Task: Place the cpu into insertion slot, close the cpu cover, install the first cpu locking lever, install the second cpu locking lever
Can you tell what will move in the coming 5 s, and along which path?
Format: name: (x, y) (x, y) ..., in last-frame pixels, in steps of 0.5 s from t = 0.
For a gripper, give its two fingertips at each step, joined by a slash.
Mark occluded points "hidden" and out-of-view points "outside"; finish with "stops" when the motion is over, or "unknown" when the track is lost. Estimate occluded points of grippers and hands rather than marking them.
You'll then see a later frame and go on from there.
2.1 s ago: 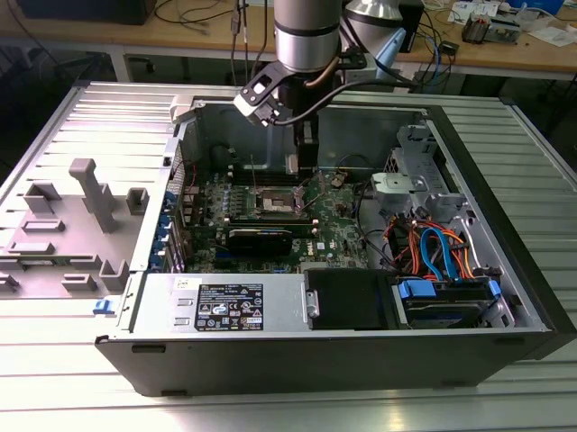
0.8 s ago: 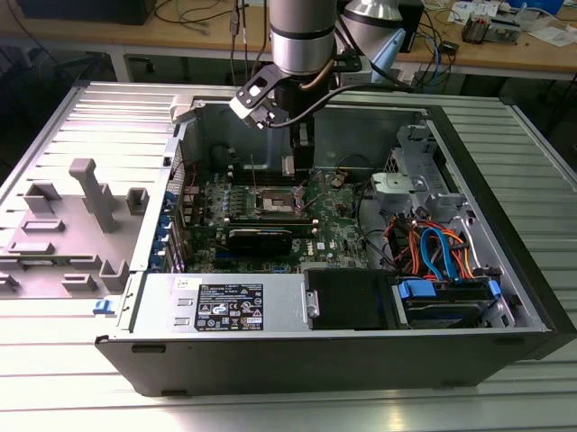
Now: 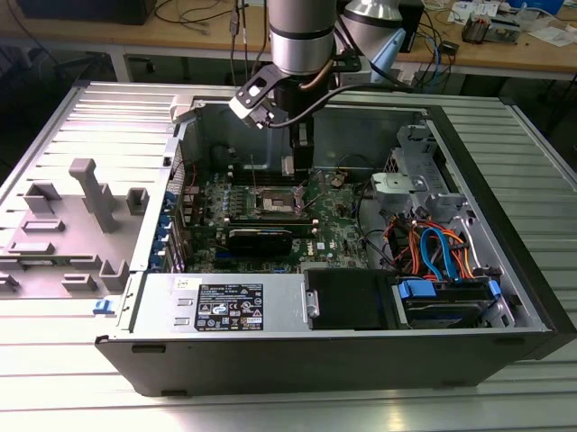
square silver CPU: (297, 166) (294, 168) (292, 171) (290, 173) (288, 175) (288, 177) stops
gripper: (301, 177)/(299, 158) (300, 177)/(299, 159) (297, 180)/(296, 162) (293, 184)/(292, 165) (292, 187)/(291, 168) (292, 187)/(290, 169) (291, 188)/(290, 170) stops

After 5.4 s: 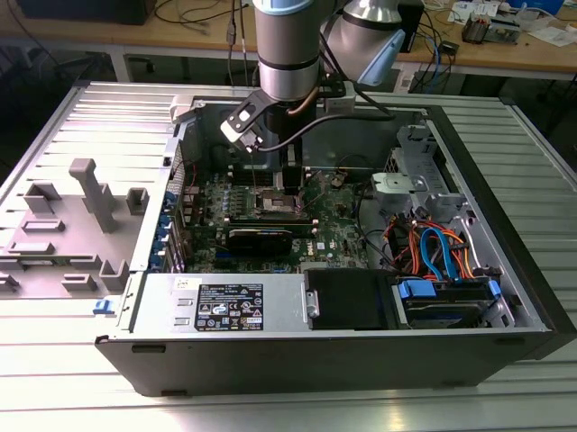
square silver CPU: (288, 181) (288, 181) (288, 182) (288, 183) (287, 185) (285, 186) (283, 188) (281, 189) (280, 192) (279, 194) (278, 196)
gripper: (291, 193)/(290, 174) (291, 193)/(290, 175) (291, 194)/(290, 175) (291, 195)/(290, 176) (291, 197)/(290, 178) (289, 198)/(288, 180) (286, 199)/(285, 181) (284, 202)/(283, 183) (282, 205)/(281, 186) stops

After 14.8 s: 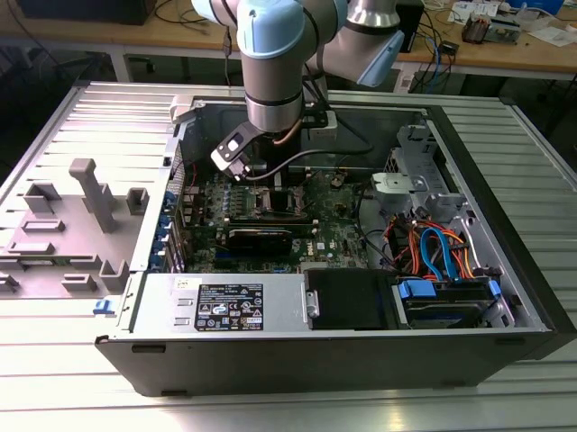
gripper: (280, 213)/(279, 194) (280, 213)/(279, 195) (280, 213)/(279, 195) (280, 213)/(279, 195) (280, 214)/(280, 195) (280, 214)/(280, 193) (281, 214)/(280, 193) (281, 213)/(280, 192) (281, 210)/(280, 188) (280, 206)/(280, 188) (280, 200)/(280, 192)

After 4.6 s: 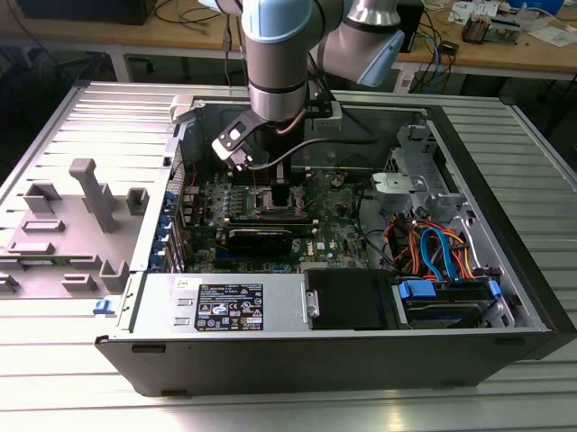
gripper: (280, 205)/(280, 187) (280, 197)/(280, 194) (280, 196)/(280, 195) (280, 195)/(280, 195) (280, 195)/(280, 195) (280, 194)/(280, 194) (280, 193)/(280, 193) stops

